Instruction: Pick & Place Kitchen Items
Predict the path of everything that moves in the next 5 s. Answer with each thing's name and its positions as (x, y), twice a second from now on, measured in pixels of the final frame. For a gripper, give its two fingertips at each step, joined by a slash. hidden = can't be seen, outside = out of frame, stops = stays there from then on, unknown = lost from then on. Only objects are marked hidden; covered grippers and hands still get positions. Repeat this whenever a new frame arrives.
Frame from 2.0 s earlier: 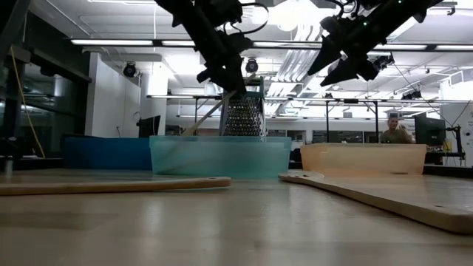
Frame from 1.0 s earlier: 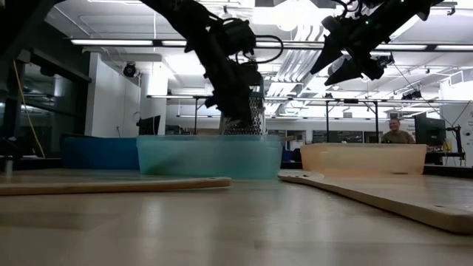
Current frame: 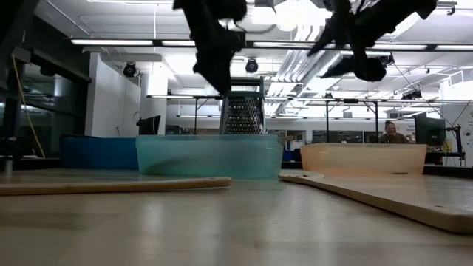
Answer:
slotted wooden spoon: (371, 197) (371, 197) (371, 197) (371, 197) (371, 197) (371, 197) (371, 197) (371, 197) (371, 196) (372, 195) (383, 171)
robot's left gripper: (224, 96)/(229, 93) (196, 65)/(199, 61) (172, 57)/(171, 49) (162, 52)/(160, 43) (162, 52)/(160, 44) (161, 53)/(159, 44) stops
robot's right gripper: (308, 58)/(319, 78) (294, 20)/(306, 42) (286, 18)/(304, 37) (350, 61)/(383, 76) (330, 150)/(372, 160) (326, 168)/(369, 174) (307, 176)/(345, 181) (322, 201)/(358, 200) (341, 209)/(364, 208) (349, 209)/(362, 208) (371, 177)/(384, 177)

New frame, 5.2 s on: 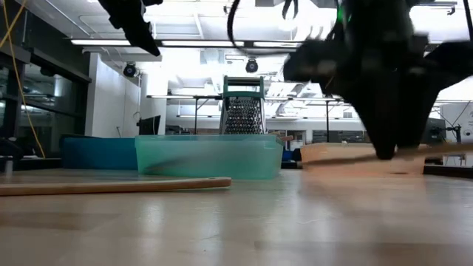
slotted wooden spoon: (390, 155) (384, 61) (316, 30) (286, 40) (289, 41) (295, 25) (277, 12) (263, 3) (254, 2) (250, 2) (250, 2)
robot's left gripper: (160, 54)/(156, 46) (163, 52)/(160, 44) (176, 41)/(173, 35) (192, 33)/(190, 25) (217, 40)/(219, 29) (247, 31)/(250, 17) (254, 5)/outside (254, 0)/outside outside outside outside
robot's right gripper: (391, 160)/(403, 160) (359, 75)/(371, 79) (314, 19)/(323, 26) (277, 41)/(283, 46) (297, 36)/(301, 39) (290, 22)/(293, 25) outside/(269, 1) outside outside outside outside

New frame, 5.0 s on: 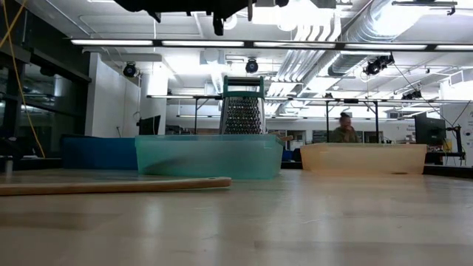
slotted wooden spoon: (250, 2) (248, 12) (245, 29) (234, 55) (223, 82) (214, 107) (212, 126) (215, 138) (217, 150) stops
robot's left gripper: outside (255, 4)/outside (242, 50)/(243, 45) (208, 89)/(209, 85) (190, 106)/(190, 103) (183, 129)/(184, 127) (180, 146)/(181, 144) (176, 149)/(177, 147) (177, 143)/(178, 141) (160, 127)/(161, 124) (154, 112)/(155, 106)
robot's right gripper: outside outside outside outside outside outside/(310, 4) outside/(308, 12) (297, 0)/(311, 15) (298, 2)/(312, 16) (301, 9)/(316, 23) (299, 3)/(313, 19)

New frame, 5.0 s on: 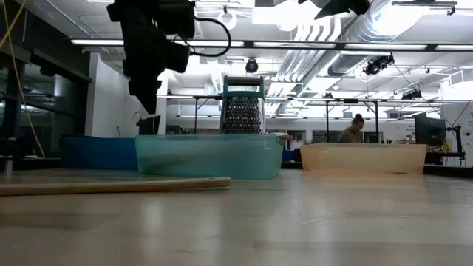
long wooden spatula: (109, 187) (109, 187) (109, 187) (109, 187) (109, 187) (109, 187) (110, 187) (112, 187) (116, 184) (115, 155) (115, 127)
robot's left gripper: (154, 112)/(155, 106) (125, 95)/(122, 87) (89, 83)/(81, 71) (73, 114)/(37, 89) (60, 143)/(27, 128) (44, 167)/(0, 170) (43, 184)/(7, 194) (35, 190)/(15, 195) (6, 218)/outside (16, 188)/(2, 189) (38, 130)/(28, 125)
robot's right gripper: (299, 3)/(313, 19) outside/(307, 10) outside/(304, 4) outside/(307, 8) outside/(308, 9) outside/(311, 13) outside/(311, 14) outside/(312, 14) outside/(312, 14) outside/(315, 17) (310, 1)/(317, 19)

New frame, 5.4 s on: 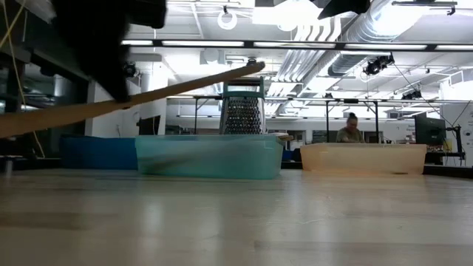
long wooden spatula: (115, 105) (199, 86) (236, 69) (224, 100) (216, 119) (209, 130) (213, 143) (215, 149) stops
robot's left gripper: (122, 100)/(121, 96) (217, 76)/(219, 71) (238, 67)/(240, 64) (224, 101)/(226, 101) (216, 117)/(218, 117) (207, 126)/(209, 127) (206, 126)/(211, 127) (220, 98)/(225, 96) (232, 76)/(238, 68) (196, 61)/(200, 47) (167, 64)/(169, 50)
robot's right gripper: (310, 1)/(317, 19) (310, 1)/(317, 19) (310, 1)/(317, 19) (309, 2)/(318, 20) (309, 2)/(318, 20) (309, 3)/(318, 21) (320, 8)/(329, 25) (349, 18)/(362, 28) (361, 53)/(369, 76) (375, 26)/(359, 60) (395, 19)/(372, 53)

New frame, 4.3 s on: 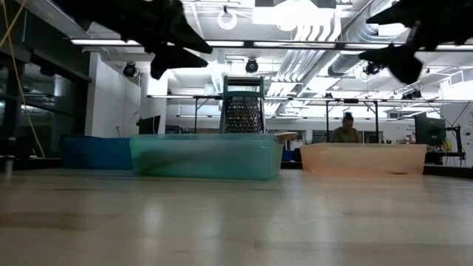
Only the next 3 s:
robot's left gripper: (212, 63)/(216, 50) (178, 67)/(181, 53) (153, 65)/(153, 51) (139, 78)/(139, 65) (128, 79)/(126, 67) stops
robot's right gripper: (367, 24)/(359, 56) (389, 20)/(367, 55) (393, 28)/(372, 61) (394, 29)/(372, 62) (399, 30)/(374, 63) stops

